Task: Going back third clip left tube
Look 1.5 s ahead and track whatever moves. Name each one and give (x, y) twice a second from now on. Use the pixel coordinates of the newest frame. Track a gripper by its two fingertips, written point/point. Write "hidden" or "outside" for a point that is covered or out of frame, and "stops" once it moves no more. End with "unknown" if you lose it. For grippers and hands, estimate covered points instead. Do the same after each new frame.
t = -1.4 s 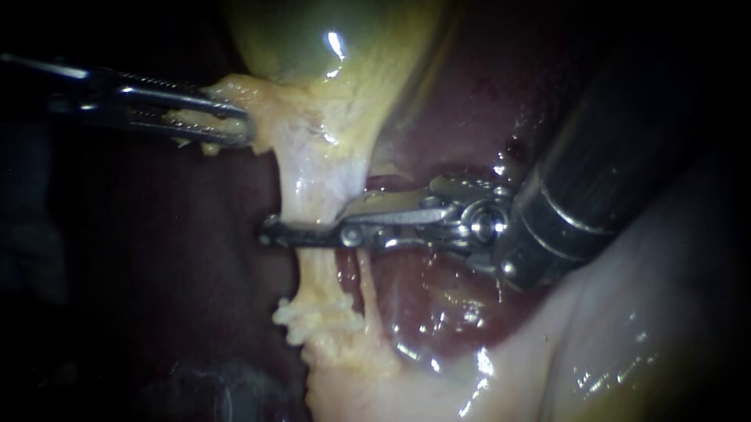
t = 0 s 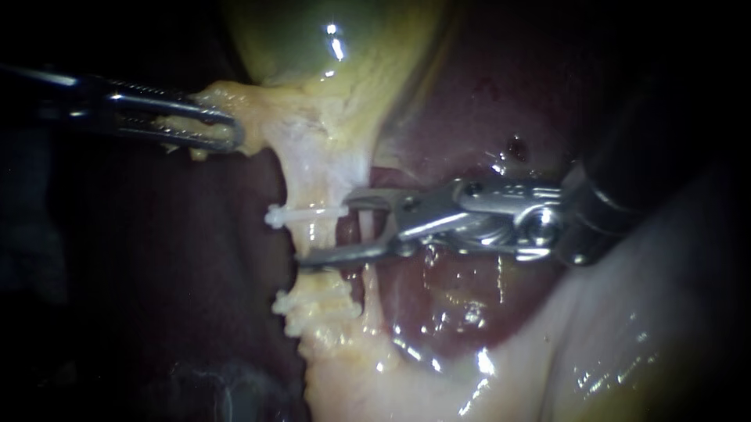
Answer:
white surgical clip: (306, 215) (301, 214) (306, 217) (326, 228)
thick pale tube (cystic duct): (317, 245) (312, 244) (315, 246) (331, 255)
left gripper: (243, 136)/(238, 127) (238, 135)/(233, 126) (248, 137)/(243, 128) (282, 144)/(276, 135)
right gripper: (346, 198)/(297, 261) (404, 199)/(387, 272) (441, 200)/(444, 280) (447, 201)/(450, 282)

